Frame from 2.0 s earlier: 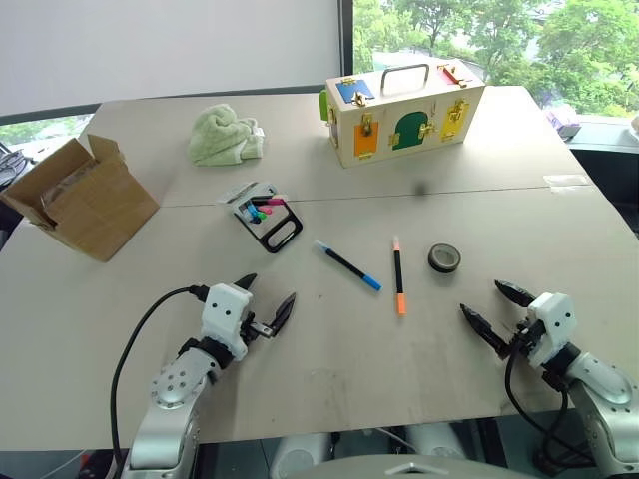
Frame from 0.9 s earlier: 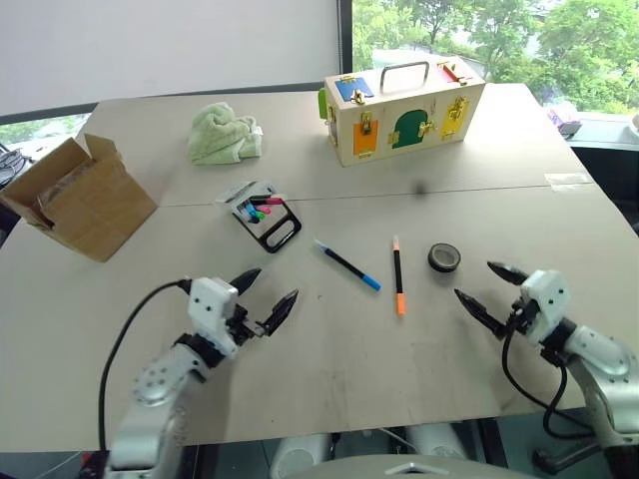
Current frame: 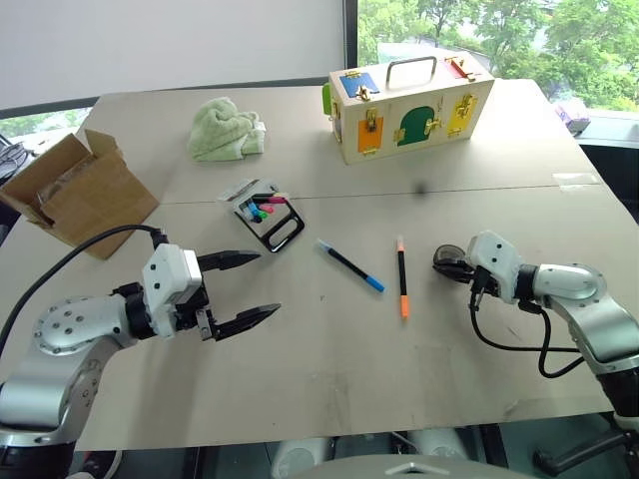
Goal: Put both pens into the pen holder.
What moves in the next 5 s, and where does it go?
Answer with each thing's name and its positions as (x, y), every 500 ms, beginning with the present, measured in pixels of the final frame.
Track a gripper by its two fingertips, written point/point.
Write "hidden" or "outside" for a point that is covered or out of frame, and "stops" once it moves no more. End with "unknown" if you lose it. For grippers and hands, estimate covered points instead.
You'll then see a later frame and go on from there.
black tape roll: (449, 258) (464, 251) (467, 251) (466, 250) (474, 251) (535, 246) (547, 244) stops
black pen with orange ends: (401, 276) (401, 276) (401, 276) (401, 276) (401, 276) (400, 276) (398, 275) (405, 271) (398, 239) (368, 234) (348, 221)
left gripper: (262, 254)/(282, 304) (270, 247)/(289, 298) (279, 250)/(296, 302) (283, 253)/(298, 305) (284, 253)/(299, 304) (302, 242)/(318, 294) (295, 249)/(310, 299) (282, 255)/(299, 303) (282, 209)/(309, 235) (313, 190)/(340, 199) (339, 179)/(350, 184)
right gripper: (436, 261)/(432, 266) (452, 251)/(434, 274) (452, 235)/(434, 256) (467, 251)/(455, 262) (466, 254)/(462, 260) (521, 246)/(516, 248) (438, 232)/(419, 248) (403, 254)/(396, 264) (392, 231)/(387, 236) (361, 227)/(357, 234) (367, 230)/(359, 247)

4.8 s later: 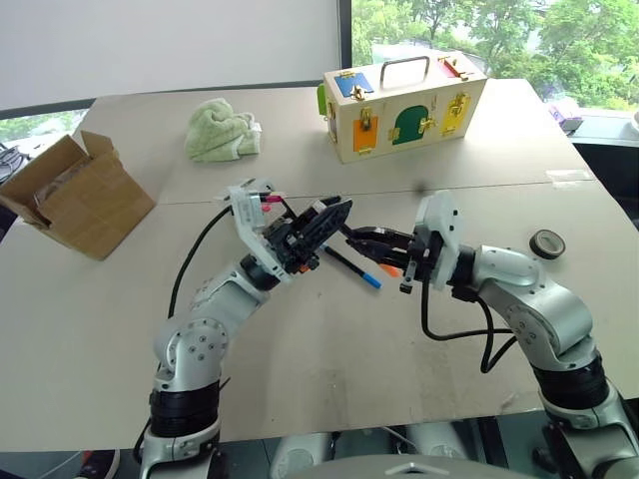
black pen with orange ends: (356, 241) (336, 192) (321, 176) (309, 186) (297, 196) (286, 195) (270, 196) (264, 198) stops
left gripper: (340, 197)/(352, 201) (337, 154)/(345, 159) (343, 154)/(350, 164) (332, 166)/(338, 175) (321, 178)/(326, 186) (305, 166)/(321, 186) (280, 152)/(310, 187) (290, 169)/(329, 205) (310, 213)/(351, 231) (294, 271)/(327, 298) (259, 293)/(286, 336)
right gripper: (349, 232)/(345, 241) (394, 229)/(378, 256) (478, 201)/(466, 230) (473, 197)/(461, 227) (468, 194)/(455, 224) (469, 196)/(455, 226) (469, 199)/(455, 229) (466, 202)/(452, 232) (458, 210)/(443, 239) (405, 239)/(390, 266) (360, 264)/(351, 281)

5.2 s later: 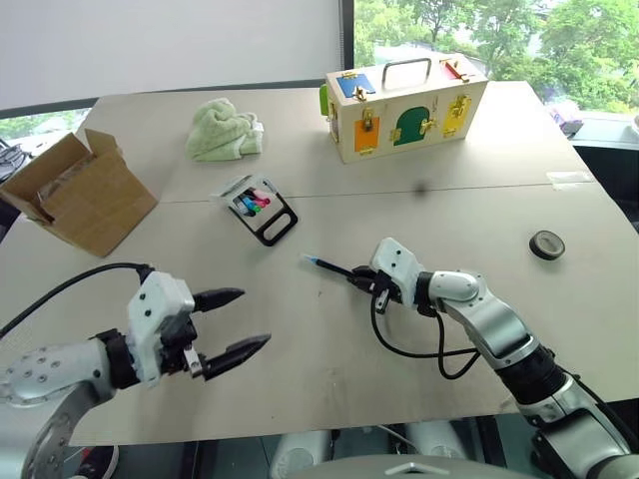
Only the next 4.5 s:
black pen with blue ends: (343, 271) (339, 217) (333, 213) (317, 212) (297, 195) (283, 204) (274, 201) (255, 200) stops
left gripper: (246, 291)/(272, 335) (297, 230)/(322, 238) (342, 196)/(352, 195) (335, 184)/(341, 184) (318, 166)/(324, 174) (300, 177)/(307, 184) (288, 174)/(294, 181) (261, 147)/(297, 183) (263, 165)/(303, 199) (274, 269)/(312, 300)
right gripper: (351, 270)/(346, 279) (352, 226)/(347, 235) (348, 224)/(344, 233) (384, 212)/(357, 251) (463, 210)/(446, 246) (460, 209)/(443, 246) (457, 209)/(438, 246) (458, 208)/(439, 244) (460, 217)/(441, 253) (473, 256)/(450, 289)

